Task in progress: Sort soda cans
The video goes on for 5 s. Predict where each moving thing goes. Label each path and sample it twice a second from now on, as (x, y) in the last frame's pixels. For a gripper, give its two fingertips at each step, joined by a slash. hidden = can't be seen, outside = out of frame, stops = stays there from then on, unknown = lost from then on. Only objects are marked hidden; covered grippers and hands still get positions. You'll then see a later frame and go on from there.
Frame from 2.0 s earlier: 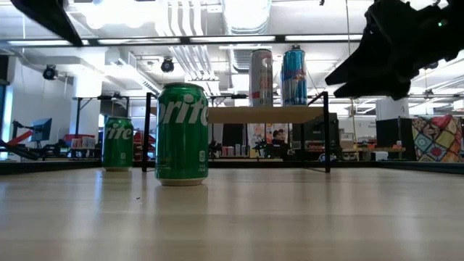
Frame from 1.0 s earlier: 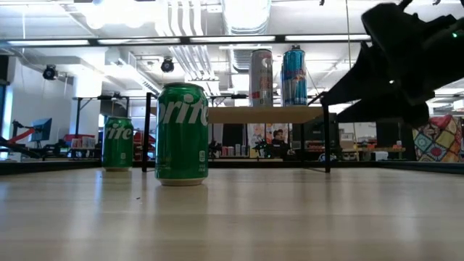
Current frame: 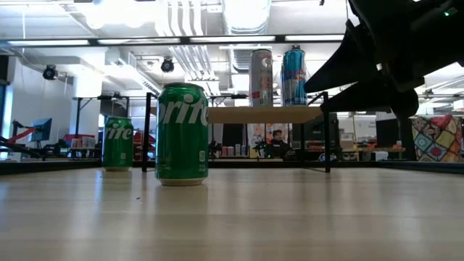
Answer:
silver Diet Coke can: hidden hidden hidden (114, 23) (151, 24) (177, 30) (197, 38) (227, 38) (253, 30) (255, 30) (259, 32)
robot's left gripper: outside outside outside outside outside outside outside outside (228, 6)/outside (256, 7)/outside outside
robot's right gripper: (306, 92)/(320, 110) (299, 76)/(313, 97) outside outside outside/(176, 29) outside/(171, 24) outside/(176, 32) (213, 17)/(219, 42) (238, 11)/(243, 29) (237, 18)/(245, 34) (248, 13)/(252, 33)

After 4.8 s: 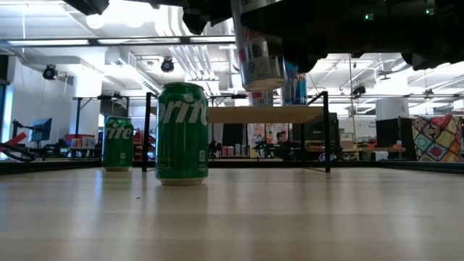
silver Diet Coke can: (257, 33) (261, 36) (264, 45) (265, 57) (264, 69) (262, 70) (263, 72) stops
robot's left gripper: (259, 2)/outside (260, 21)/(269, 8) (271, 9)/outside (263, 44)/(273, 36) (264, 55)/(274, 48) (261, 55)/(272, 49) (266, 59)/(276, 53) (267, 61)/(278, 55) (265, 62)/(278, 57) (258, 53)/(273, 47) (235, 29)/(248, 22)
robot's right gripper: (244, 19)/(248, 37) (251, 29)/(259, 53) (291, 43)/(302, 64) (307, 36)/(316, 58) (308, 38)/(316, 61) (308, 39)/(316, 62) (308, 39)/(316, 62) (308, 42)/(317, 64) (308, 42)/(317, 64) (308, 43)/(317, 64) (311, 39)/(318, 62)

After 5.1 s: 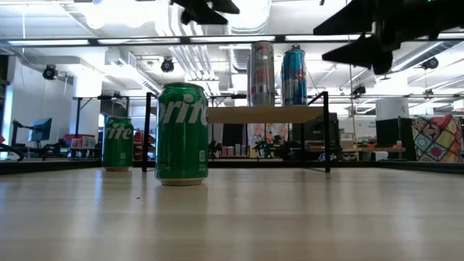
green Sprite can: hidden hidden hidden hidden hidden hidden hidden (409, 42) (331, 33) (285, 20) (273, 20)
robot's left gripper: (228, 22)/(240, 13) (190, 30)/(194, 16) (181, 44)/(173, 25) (180, 44)/(174, 28) (178, 43)/(173, 28) (173, 56)/(167, 42) (174, 71)/(167, 59) (202, 52)/(186, 30) (253, 48)/(238, 13) (275, 19)/outside (280, 3)/outside
robot's right gripper: (314, 34)/(321, 58) outside/(332, 30) outside/(444, 37) outside outside outside outside outside/(389, 14) outside/(324, 7) outside outside

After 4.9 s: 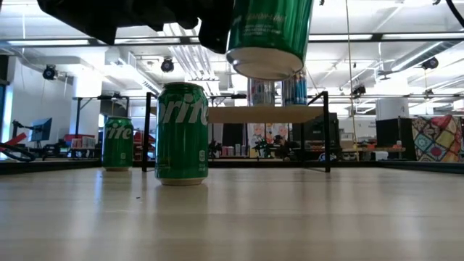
green Sprite can: (272, 20) (276, 21) (269, 19) (268, 18) (253, 22) (234, 28) (215, 33) (232, 70) (234, 86) (229, 91) (229, 92)
robot's left gripper: (280, 2)/outside (285, 7)/outside (287, 13)/outside (287, 4)/outside (284, 25)/outside (252, 9)/outside (219, 33)/(220, 20) (239, 75)/(243, 68) (235, 84)/(238, 77) (233, 93)/(236, 86) (227, 88)/(232, 82)
robot's right gripper: outside outside outside outside outside outside (315, 8)/(315, 29) (319, 59)/(320, 75) (331, 79)/(334, 91) (331, 74)/(333, 87) (330, 72)/(333, 86)

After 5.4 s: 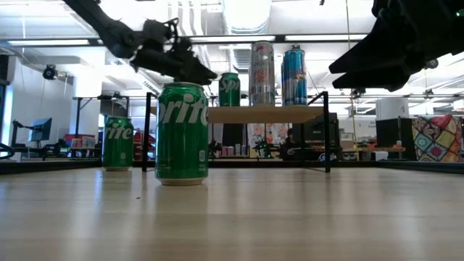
green Sprite can: (182, 134) (182, 134) (182, 134) (182, 134) (182, 134) (182, 134) (182, 134) (183, 134) (185, 134) (188, 132) (195, 95)
robot's left gripper: (213, 83)/(218, 77) (179, 77)/(180, 70) (157, 68)/(146, 54) (182, 60)/(181, 40) (205, 46)/(203, 26) (197, 31)/(185, 6) (189, 59)/(179, 36) (178, 78)/(162, 56) (184, 99)/(180, 85) (198, 115)/(199, 107) (203, 78)/(210, 69)
robot's right gripper: (330, 71)/(333, 86) (324, 33)/(324, 53) (316, 25)/(315, 47) (285, 40)/(290, 56) (292, 58)/(293, 78) (290, 65)/(297, 89) (274, 85)/(282, 103) (256, 102)/(265, 116) (263, 117)/(270, 127) (262, 108)/(270, 121) (269, 109)/(277, 122)

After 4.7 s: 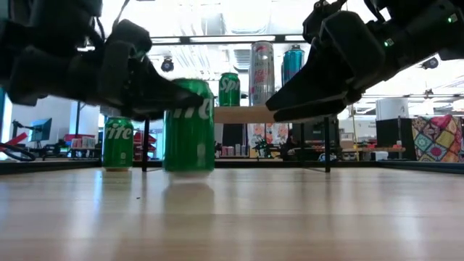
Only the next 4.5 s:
green Sprite can: (189, 128) (199, 73) (213, 75) (220, 81) (222, 85) (220, 86) (219, 86) (221, 86) (227, 86) (230, 86)
robot's left gripper: (198, 109)/(201, 102) (203, 63)/(212, 56) (216, 56)/(226, 48) (221, 75)/(233, 69) (222, 77)/(235, 69) (222, 77)/(235, 69) (204, 75)/(217, 69) (190, 95)/(205, 94) (197, 103)/(212, 102) (184, 96)/(196, 96)
robot's right gripper: (266, 107)/(272, 119) (274, 114)/(281, 126) (274, 116)/(282, 128) (274, 116)/(282, 128) (272, 116)/(280, 128) (271, 116)/(280, 128) (274, 119)/(282, 130) (274, 118)/(282, 130) (273, 114)/(281, 127) (274, 113)/(282, 125)

